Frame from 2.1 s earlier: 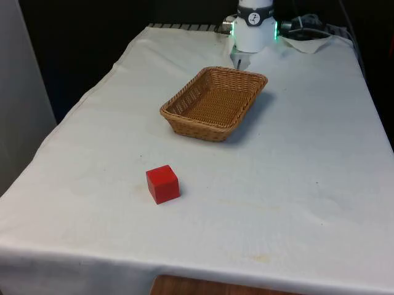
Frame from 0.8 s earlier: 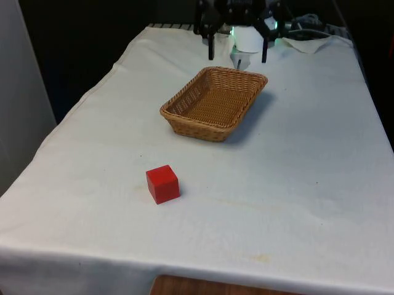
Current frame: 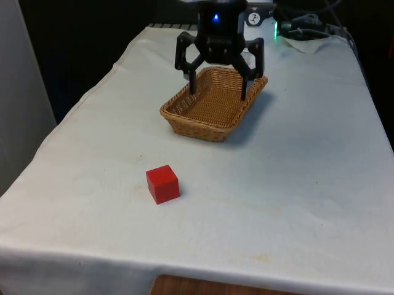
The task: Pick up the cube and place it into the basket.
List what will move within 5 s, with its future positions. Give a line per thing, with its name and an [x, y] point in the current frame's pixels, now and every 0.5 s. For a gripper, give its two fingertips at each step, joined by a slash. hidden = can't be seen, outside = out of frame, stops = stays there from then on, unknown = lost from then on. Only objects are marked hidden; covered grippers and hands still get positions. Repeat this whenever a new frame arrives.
black two-finger gripper: [192, 93]/[243, 100] [186, 104]/[235, 114] [180, 114]/[227, 125] [174, 125]/[219, 139] [168, 134]/[210, 149] [159, 140]/[199, 157] [151, 145]/[188, 164] [148, 155]/[182, 175] [144, 165]/[176, 186] [142, 172]/[171, 194] [145, 173]/[173, 196]

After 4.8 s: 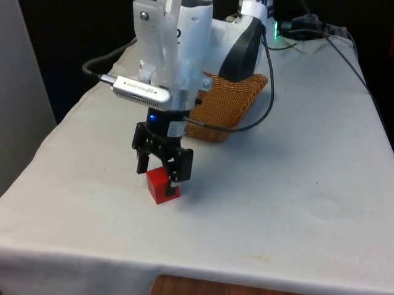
red cube: [163, 184] [163, 184] [163, 186] [162, 182] [159, 162] [159, 132] [163, 108] [167, 83] [172, 64] [179, 52] [187, 41]
black two-finger gripper: [142, 172]/[170, 195] [150, 175]/[179, 197] [156, 179]/[171, 197] [156, 175]/[170, 193] [153, 155]/[167, 173] [153, 125]/[168, 142] [157, 100]/[172, 117] [161, 76]/[176, 92] [166, 57]/[181, 72] [174, 46]/[189, 59] [181, 34]/[196, 47]

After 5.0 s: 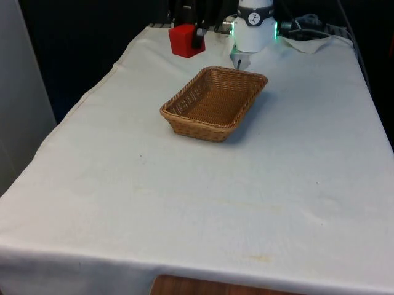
red cube: [187, 41] [195, 42] [201, 51] [210, 63] [214, 77] [218, 91] [220, 97] [222, 100] stops
black two-finger gripper: [181, 34]/[196, 47] [189, 37]/[205, 48] [194, 47]/[211, 57] [202, 60]/[221, 68] [206, 74]/[225, 82] [210, 89]/[229, 96] [208, 94]/[231, 100] [205, 94]/[233, 101] [201, 84]/[232, 92] [198, 75]/[231, 82] [195, 67]/[230, 75]

